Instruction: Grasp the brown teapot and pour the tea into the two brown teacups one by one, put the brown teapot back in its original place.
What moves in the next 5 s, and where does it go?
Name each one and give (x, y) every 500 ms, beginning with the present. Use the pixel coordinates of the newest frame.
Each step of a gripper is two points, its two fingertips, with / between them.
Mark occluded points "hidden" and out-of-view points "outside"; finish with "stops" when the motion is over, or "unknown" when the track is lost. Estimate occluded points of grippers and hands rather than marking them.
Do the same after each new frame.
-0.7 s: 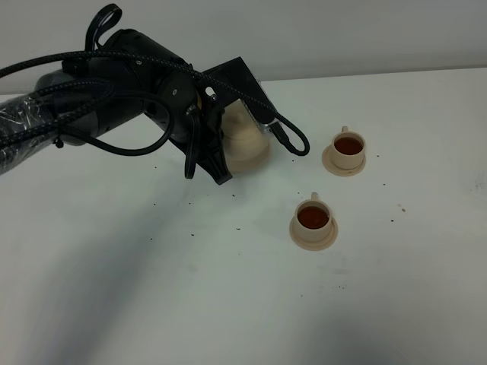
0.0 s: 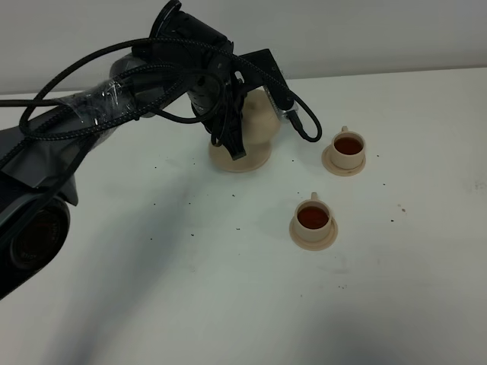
brown teapot: (255, 117) (248, 127) (243, 134) (242, 134) (237, 134) (237, 135) (239, 135) stops
black robot gripper: (232, 126)/(227, 121) (222, 132)/(219, 127) (214, 137)/(212, 131) (213, 137)/(211, 131) (209, 137)/(207, 131) (210, 139)/(206, 131) (214, 140)/(205, 128) (217, 141)/(204, 125) (216, 139)/(202, 122) (199, 123)/(184, 106) (167, 96)/(151, 81)

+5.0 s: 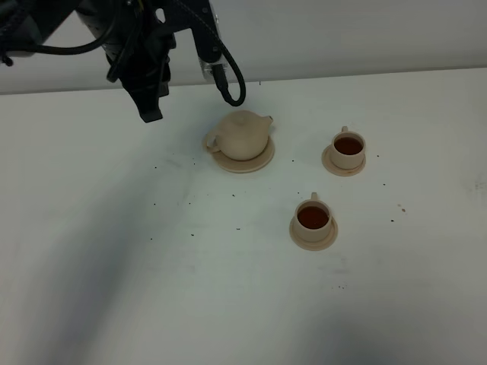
black robot gripper: (164, 94)/(148, 79) (83, 145)/(67, 127) (34, 175)/(18, 156) outside outside outside outside outside outside outside outside

